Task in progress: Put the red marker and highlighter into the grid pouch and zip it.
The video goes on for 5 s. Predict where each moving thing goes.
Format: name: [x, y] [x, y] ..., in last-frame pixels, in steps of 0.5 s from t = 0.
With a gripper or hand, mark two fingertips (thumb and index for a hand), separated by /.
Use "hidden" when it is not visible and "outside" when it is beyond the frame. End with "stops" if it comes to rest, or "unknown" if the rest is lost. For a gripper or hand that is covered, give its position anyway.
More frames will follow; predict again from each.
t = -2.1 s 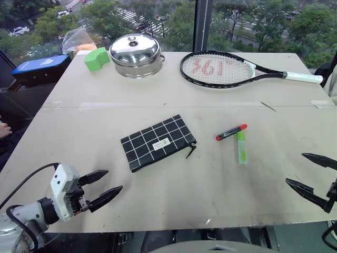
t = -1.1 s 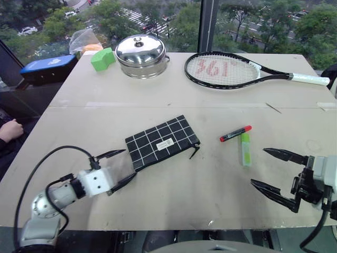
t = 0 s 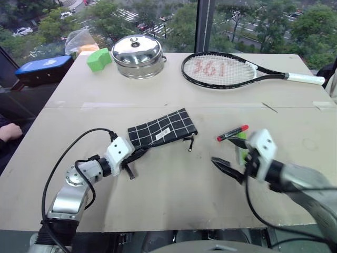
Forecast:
black grid pouch: [163, 130] [168, 127] [170, 126] [175, 125] [182, 122] [187, 119] [189, 118] [187, 120] [182, 119] [179, 116] [182, 116]
green highlighter: [243, 148] [242, 148] [241, 148] [240, 147] [239, 147] [238, 147] [237, 147] [237, 147] hidden [241, 148] [228, 139]
left gripper: [152, 145]/[150, 148] [157, 143]/[155, 146] [160, 142]/[157, 145] [163, 139]/[162, 142] [169, 135]/[168, 138] [174, 132]/[173, 135] [176, 131]/[175, 134] [176, 131]/[175, 134] [173, 131]/[172, 134] [167, 131]/[166, 134] [170, 130]/[169, 134]
right gripper: [226, 138]/[211, 158] [205, 135]/[194, 140] [196, 134]/[192, 136] [186, 138]/[183, 140] [173, 139]/[171, 141] [183, 139]/[180, 141] [197, 131]/[193, 133] [195, 120]/[192, 124] [201, 115]/[197, 124] [238, 129]/[231, 133] [225, 126]/[220, 132]
human hand: [15, 125]/[21, 130] [14, 126]/[20, 132] [14, 128]/[19, 133] [13, 129]/[18, 134] [11, 130]/[17, 135] [9, 131]/[15, 136] [8, 132]/[14, 137] [9, 132]/[14, 137] [10, 131]/[16, 136] stops

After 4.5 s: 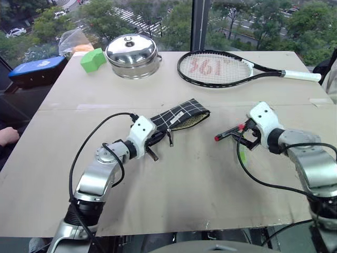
black grid pouch: [179, 116] [182, 116] [186, 116] [188, 116] [179, 116] [169, 115] [175, 116] [180, 117] [184, 117] [191, 118] [192, 116]
red and black marker: [230, 132] hidden hidden [226, 127] [224, 127] [218, 124] [211, 120] [204, 116] [202, 115] [206, 121] hidden
green highlighter: [241, 148] [228, 139] [214, 130] [198, 123] [180, 123] [168, 122] [173, 123] [179, 124] [182, 124] hidden hidden
left gripper: [167, 131]/[166, 134] [170, 130]/[169, 134] [173, 130]/[172, 133] [176, 131]/[175, 134] [167, 131]/[166, 134] [158, 129]/[157, 133] [164, 130]/[163, 133] [170, 131]/[169, 134] [174, 130]/[173, 133] [179, 127]/[178, 130] [183, 130]/[182, 133]
right gripper: [238, 129]/[231, 133] [225, 126]/[220, 132] [212, 124]/[210, 130] [196, 116]/[193, 127] [204, 113]/[201, 131] [217, 112]/[218, 131] [208, 113]/[209, 125] [199, 113]/[199, 120] [197, 113]/[197, 118] [201, 119]/[201, 123] [184, 118]/[184, 123]
human hand: [13, 129]/[18, 133] [11, 129]/[17, 134] [9, 130]/[15, 135] [9, 129]/[15, 134] [8, 130]/[14, 135] [6, 132]/[11, 138] [7, 132]/[12, 137] [8, 131]/[13, 136] stops

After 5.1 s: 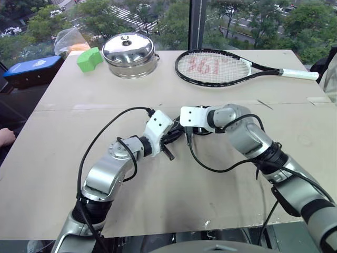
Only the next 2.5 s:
black grid pouch: [192, 119] [192, 119] [191, 118] [193, 119] [198, 123] [203, 126]
left gripper: [184, 130]/[183, 133] [180, 129]/[179, 132] [177, 127]/[176, 131] [171, 129]/[172, 134] [158, 133]/[165, 145] [145, 138]/[157, 155]
right gripper: [184, 116]/[184, 125] [181, 119]/[180, 127] [178, 123]/[176, 129] [195, 129]/[191, 134] [238, 137]/[227, 149] [282, 145]/[264, 164]

